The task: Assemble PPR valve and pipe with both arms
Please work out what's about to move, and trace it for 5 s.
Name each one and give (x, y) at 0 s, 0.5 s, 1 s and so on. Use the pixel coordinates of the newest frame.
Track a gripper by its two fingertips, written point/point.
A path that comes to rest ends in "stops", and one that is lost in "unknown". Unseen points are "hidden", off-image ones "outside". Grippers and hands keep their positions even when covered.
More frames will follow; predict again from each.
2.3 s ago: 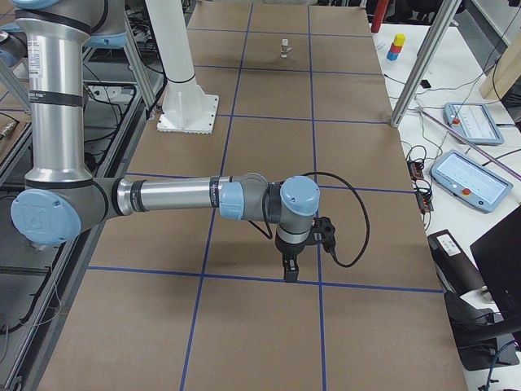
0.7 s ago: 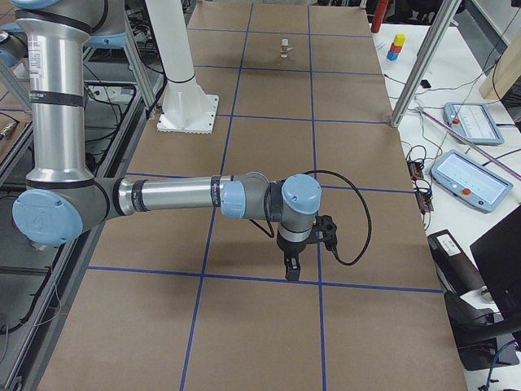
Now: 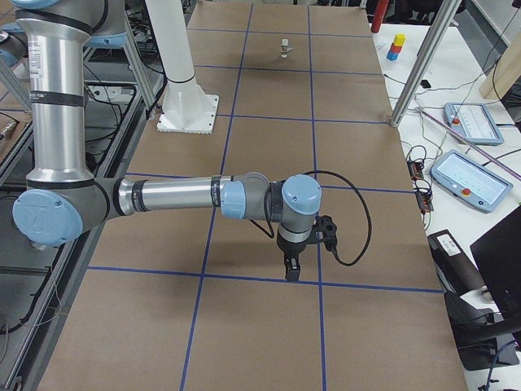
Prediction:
robot's left gripper: (296, 1)/(293, 7) (294, 21)/(291, 27) (288, 38)/(286, 45) (286, 42)/(284, 51) (284, 43)/(282, 51) stops

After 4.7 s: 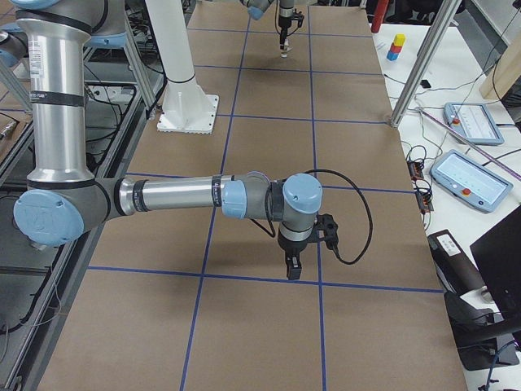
white and brass PPR valve: (285, 48) (289, 50) (293, 56) (294, 72) (296, 87) (297, 101) (295, 105) (292, 109) stops
robot's left gripper: (282, 47)/(281, 51) (284, 47)/(282, 51) (291, 51)/(290, 55) (290, 66)/(289, 70) (289, 87)/(289, 92) (292, 100)/(293, 106) (289, 106)/(289, 111) (288, 107)/(288, 112) (287, 108)/(287, 113) (287, 108)/(287, 114) (289, 102)/(289, 113)

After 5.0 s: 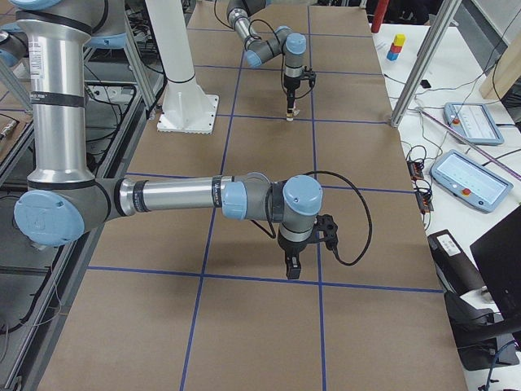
small chrome pipe fitting: hidden hidden hidden (266, 204) (266, 204) (266, 204) (266, 204) (266, 204) (266, 204) (268, 201) (277, 189)
robot's left gripper: (288, 103)/(288, 114) (296, 81)/(296, 90) (300, 40)/(296, 49) (299, 6)/(294, 12) outside stops
robot's right gripper: (286, 245)/(290, 274) (288, 240)/(293, 268) (291, 222)/(294, 249) (291, 202)/(293, 228) (283, 201)/(285, 225) (268, 202)/(269, 224) (264, 195)/(265, 215) (264, 193)/(266, 210) (264, 199)/(265, 207) (264, 201)/(264, 207) (269, 192)/(270, 197)

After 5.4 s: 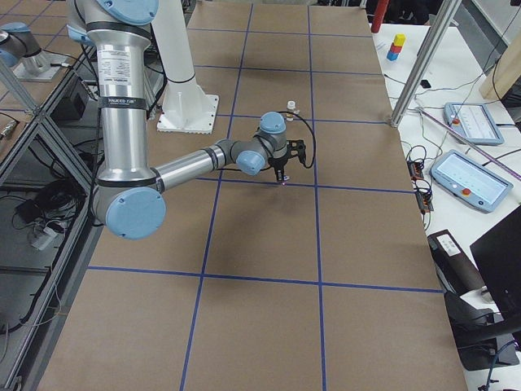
small chrome pipe fitting: (284, 179) (297, 148) (300, 125) (302, 103) (301, 95) (297, 98) (294, 98) stops
robot's left gripper: outside/(281, 1) outside outside stops
robot's right gripper: (280, 176)/(281, 182) (295, 144)/(296, 149) (297, 109)/(297, 114) (301, 91)/(301, 95) (299, 93)/(299, 97) (295, 94)/(294, 98) (293, 95)/(292, 98) (292, 94)/(291, 98) stops

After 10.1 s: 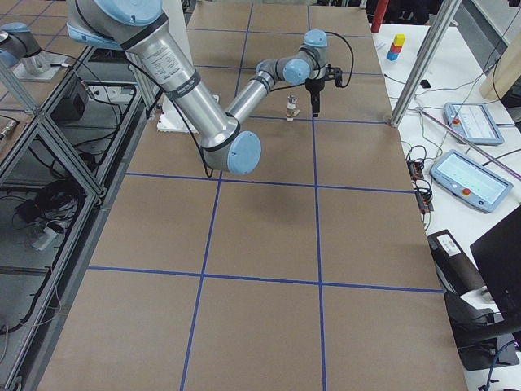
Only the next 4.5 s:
robot's right gripper: (313, 103)/(315, 117) (324, 151)/(330, 168) (319, 202)/(329, 221) (301, 235)/(311, 260) (293, 245)/(302, 271) (291, 248)/(299, 274) stops

